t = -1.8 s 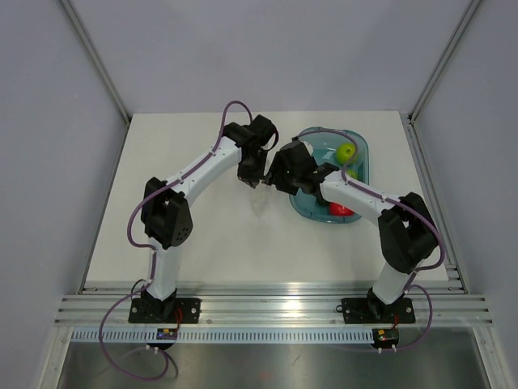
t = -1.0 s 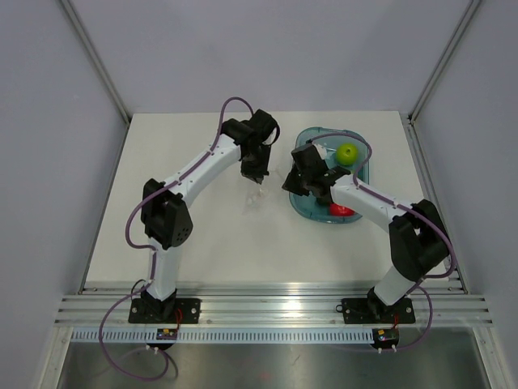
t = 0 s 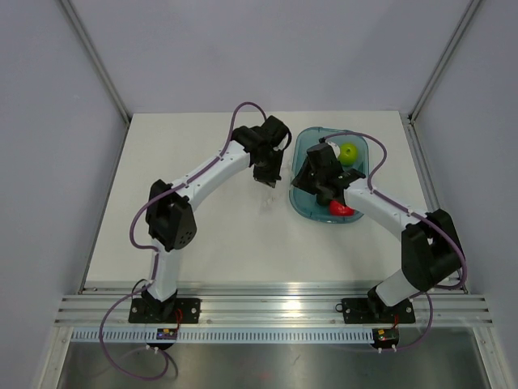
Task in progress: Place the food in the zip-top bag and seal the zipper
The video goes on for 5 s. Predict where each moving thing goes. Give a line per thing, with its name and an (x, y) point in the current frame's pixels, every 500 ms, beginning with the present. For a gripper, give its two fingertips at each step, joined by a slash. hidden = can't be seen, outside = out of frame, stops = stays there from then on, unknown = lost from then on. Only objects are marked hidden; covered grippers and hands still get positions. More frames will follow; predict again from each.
dark green avocado: (326, 194) (326, 194) (326, 194) (327, 194) (327, 194) (324, 193) (319, 191) (315, 189) (308, 182) (300, 175) (293, 168)
robot's right gripper: (294, 182)/(298, 184) (290, 179)/(299, 183) (297, 180)/(306, 184) (336, 180)/(351, 189) (326, 177)/(345, 185) (316, 188)/(334, 194) (312, 187)/(327, 192) (308, 183)/(326, 188) (307, 184)/(321, 191) (303, 166)/(318, 172) (283, 168)/(297, 175)

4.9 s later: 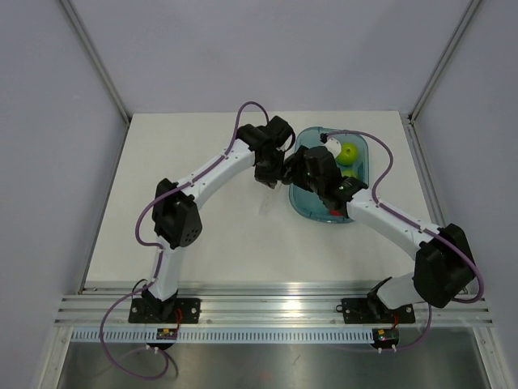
clear zip-top bag: (273, 188) (276, 189) (280, 190) (282, 193) (283, 197) (284, 197) (284, 197) (281, 199) (282, 198) (282, 191) (278, 188)
dark green avocado: (292, 168) (296, 167) (300, 165) (302, 169) (304, 175) (306, 178) (307, 179) (303, 183) (304, 183) (316, 188) (323, 196)
robot's left gripper: (274, 187)/(274, 187) (281, 189)/(281, 189) (286, 189)/(286, 189) (291, 193)/(291, 193) (293, 196)/(293, 196) (296, 190)/(296, 190) (293, 194)/(293, 194) (292, 193)/(292, 193) (293, 192)/(293, 192) (291, 189)/(291, 189) (280, 189)/(280, 189)
robot's right gripper: (283, 168)/(297, 175) (289, 166)/(302, 175) (292, 164)/(304, 175) (297, 168)/(308, 179) (299, 171)/(310, 183) (302, 185)/(314, 195) (301, 174)/(312, 185) (295, 180)/(307, 190) (296, 180)/(309, 190) (319, 180)/(331, 191) (310, 176)/(328, 186)

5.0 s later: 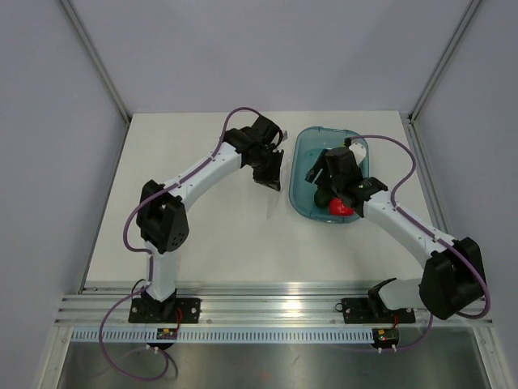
clear zip-top bag: (278, 188) (277, 185) (275, 183) (279, 184) (277, 180) (274, 174) (269, 178) (270, 183) stops
robot's left gripper: (279, 189)/(279, 189) (280, 185)/(280, 185) (277, 185)/(281, 185) (279, 184)/(284, 184) (280, 183)/(281, 183) (268, 173)/(268, 173) (272, 179)/(272, 179) (271, 178)/(271, 178) (272, 181)/(272, 181) stops
robot's right gripper: (308, 174)/(326, 184) (283, 182)/(291, 185) (286, 180)/(286, 180) (287, 181)/(287, 181) (287, 180)/(287, 180) (294, 177)/(294, 177) (291, 183)/(291, 183) (294, 182)/(294, 182) (292, 185)/(298, 188) (289, 179)/(298, 182) (286, 180)/(294, 184)

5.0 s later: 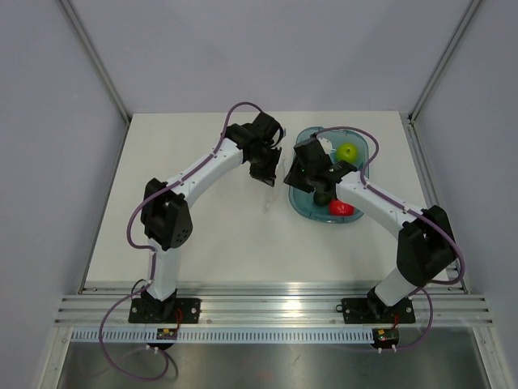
clear zip-top bag: (274, 185) (274, 185) (262, 183) (264, 178) (262, 181) (259, 180) (269, 187) (273, 180) (274, 178) stops
robot's left gripper: (273, 185)/(273, 185) (273, 185)/(273, 185) (265, 174)/(265, 174) (273, 163)/(273, 163) (279, 171)/(279, 171) (264, 169)/(264, 169) (272, 186)/(272, 186) (272, 176)/(272, 176) stops
robot's right gripper: (286, 180)/(294, 184) (284, 178)/(289, 180) (283, 185)/(283, 185) (277, 190)/(277, 190) (267, 189)/(267, 189) (278, 187)/(278, 187) (280, 171)/(284, 172) (293, 172)/(304, 176) (313, 183)/(331, 193) (315, 186)/(330, 194) (313, 184)/(326, 192)

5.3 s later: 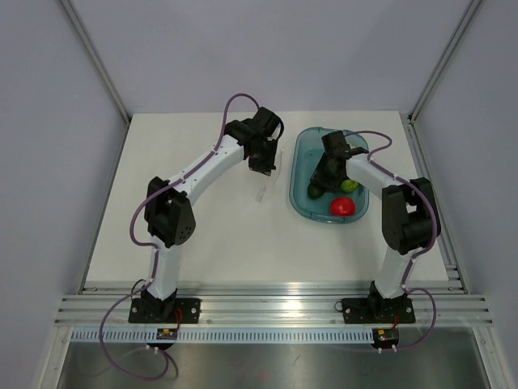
clear zip-top bag: (271, 176) (274, 175) (277, 174) (274, 175) (271, 176) (271, 180) (273, 185) (275, 185) (276, 186) stops
dark green avocado: (317, 188) (309, 176) (300, 164) (299, 165) (298, 167) (298, 168) (300, 168) (302, 167) stops
robot's left gripper: (270, 174)/(270, 174) (270, 174)/(270, 174) (278, 171)/(278, 171) (282, 174)/(282, 174) (285, 171)/(285, 171) (290, 175)/(290, 175) (292, 178)/(292, 178) (293, 179)/(293, 179) (294, 178)/(294, 178) (299, 175)/(299, 175) (296, 172)/(296, 172)
robot's right gripper: (314, 184)/(325, 190) (313, 173)/(324, 178) (297, 162)/(309, 167) (291, 157)/(302, 163) (293, 166)/(304, 172) (293, 167)/(303, 174) (294, 168)/(304, 175) (297, 168)/(306, 176) (299, 167)/(308, 175) (297, 166)/(306, 174) (294, 164)/(302, 172)

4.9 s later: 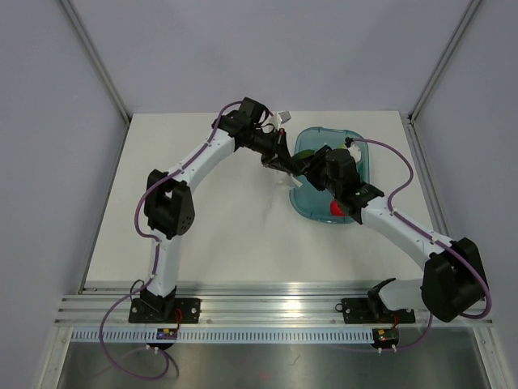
clear zip-top bag: (280, 185) (277, 186) (271, 184) (275, 183) (277, 181) (276, 179) (274, 180) (269, 181) (266, 181) (268, 183) (269, 185)
dark green avocado: (303, 161) (300, 171) (300, 177) (313, 187) (324, 195) (325, 193) stops
robot's left gripper: (297, 172)/(297, 172) (293, 176)/(293, 176) (291, 177)/(291, 177) (286, 181)/(286, 181) (283, 177)/(283, 177) (281, 175)/(281, 175) (281, 176)/(281, 176) (281, 175)/(281, 175) (279, 174)/(279, 174) stops
robot's right gripper: (295, 163)/(303, 171) (294, 173)/(302, 180) (298, 178)/(304, 186) (314, 170)/(323, 178) (317, 178)/(333, 188) (289, 170)/(289, 170) (279, 167)/(279, 167) (280, 174)/(280, 174) (275, 182)/(278, 183) (277, 180)/(291, 187) (276, 180)/(292, 187)

